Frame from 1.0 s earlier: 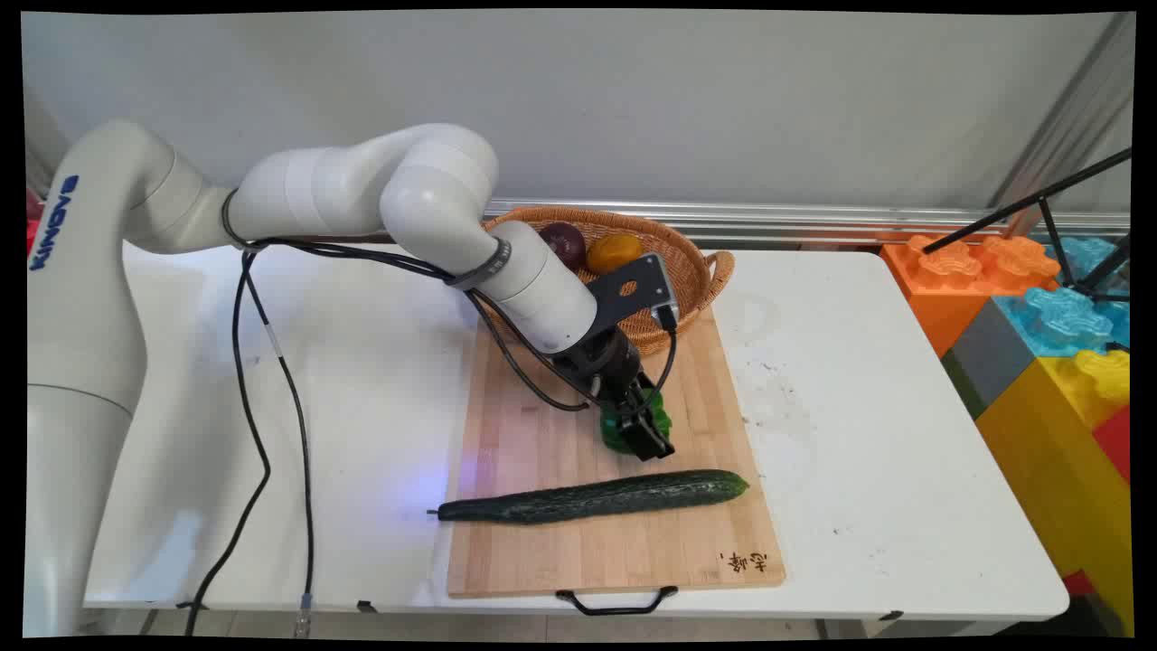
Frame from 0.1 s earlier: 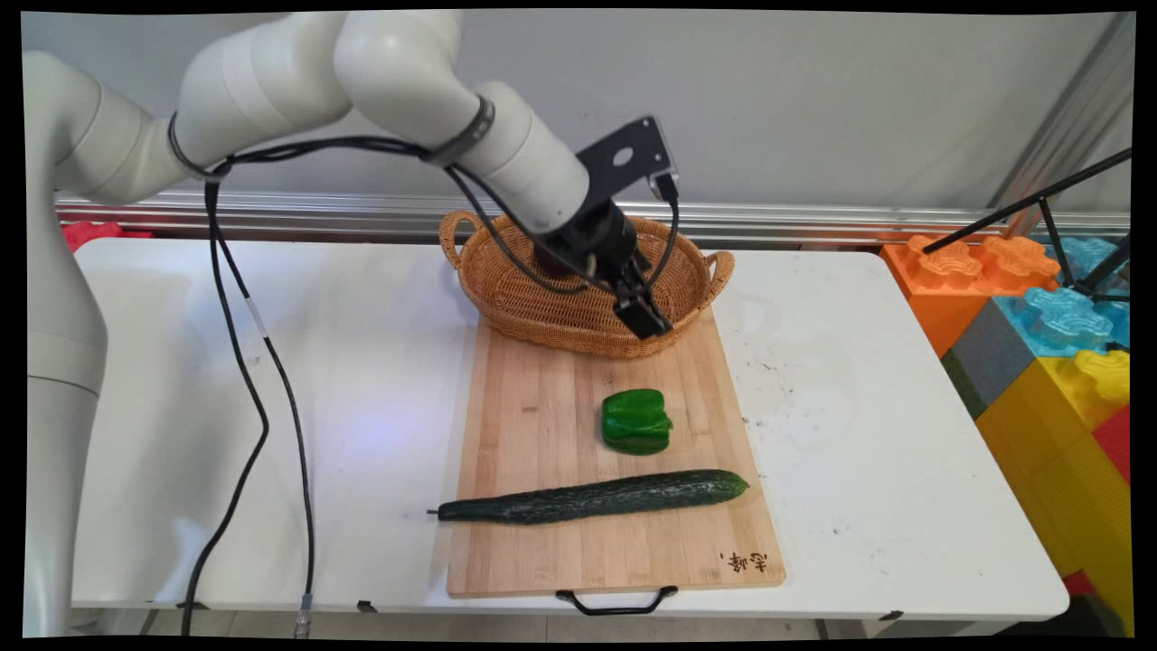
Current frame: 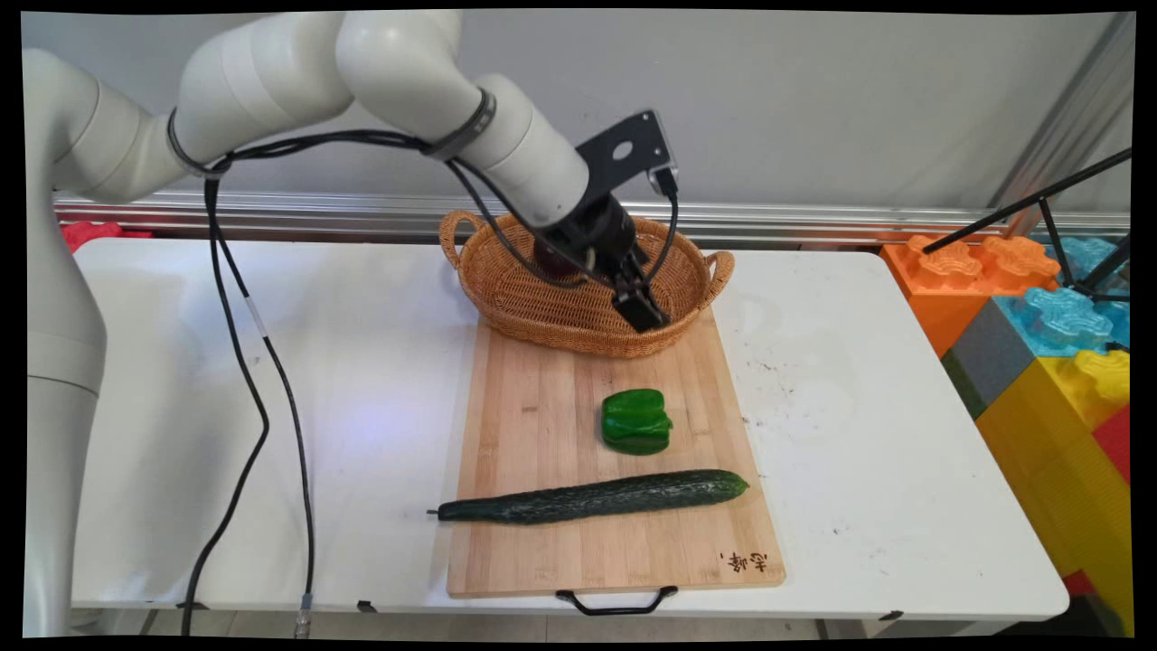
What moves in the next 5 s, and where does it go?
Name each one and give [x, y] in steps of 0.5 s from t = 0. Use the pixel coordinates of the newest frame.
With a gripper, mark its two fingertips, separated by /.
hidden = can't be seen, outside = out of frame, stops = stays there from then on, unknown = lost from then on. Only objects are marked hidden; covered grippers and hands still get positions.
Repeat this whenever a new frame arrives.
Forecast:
yellow-orange potato: hidden [615, 253] [615, 253] [615, 253] [615, 253] [615, 251] [617, 247] [633, 241] [577, 272] [528, 312] [508, 382]
black robot gripper: [654, 325]/[647, 278] [646, 286]/[641, 246] [633, 260]/[629, 226] [619, 271]/[619, 235] [615, 277]/[615, 240] [613, 271]/[614, 240] [614, 266]/[615, 235] [627, 259]/[627, 226] [568, 290]/[573, 251] [516, 329]/[525, 287] [496, 398]/[508, 358]

